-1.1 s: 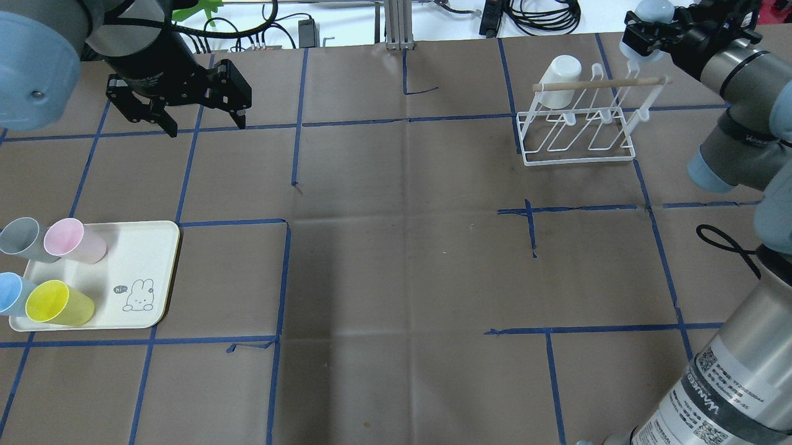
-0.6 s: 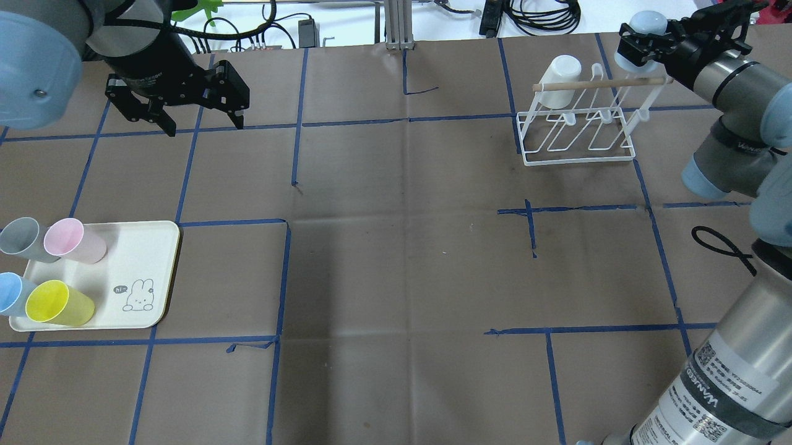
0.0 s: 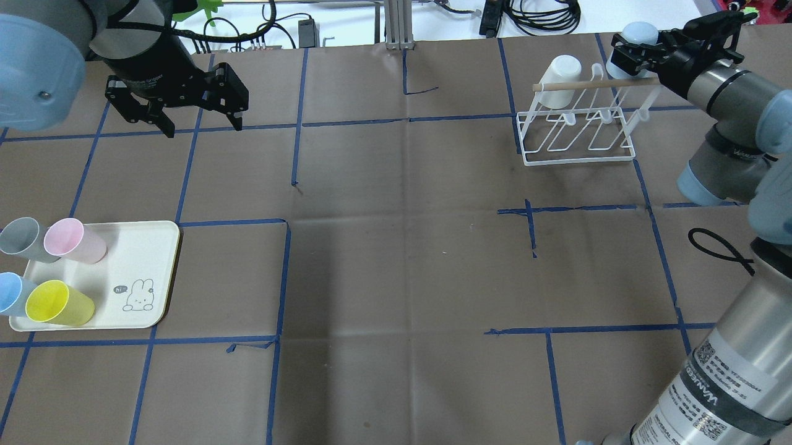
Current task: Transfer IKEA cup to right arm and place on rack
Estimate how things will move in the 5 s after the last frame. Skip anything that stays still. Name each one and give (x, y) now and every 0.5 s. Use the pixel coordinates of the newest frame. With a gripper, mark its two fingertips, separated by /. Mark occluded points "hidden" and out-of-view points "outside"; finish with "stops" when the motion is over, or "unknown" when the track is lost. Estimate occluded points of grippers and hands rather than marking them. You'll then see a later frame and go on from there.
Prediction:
light blue cup: (631, 52) (625, 69) (620, 82) (620, 82) (620, 82) hidden hidden hidden hidden hidden hidden
robot's right gripper: (613, 36)/(639, 29) (611, 40)/(649, 30) (626, 13)/(666, 4) outside (585, 28)/(637, 23) (544, 107)/(595, 105) (527, 147)/(587, 141) (546, 168)/(614, 164) (551, 175)/(621, 172) (549, 194)/(618, 193) (550, 195)/(619, 193)

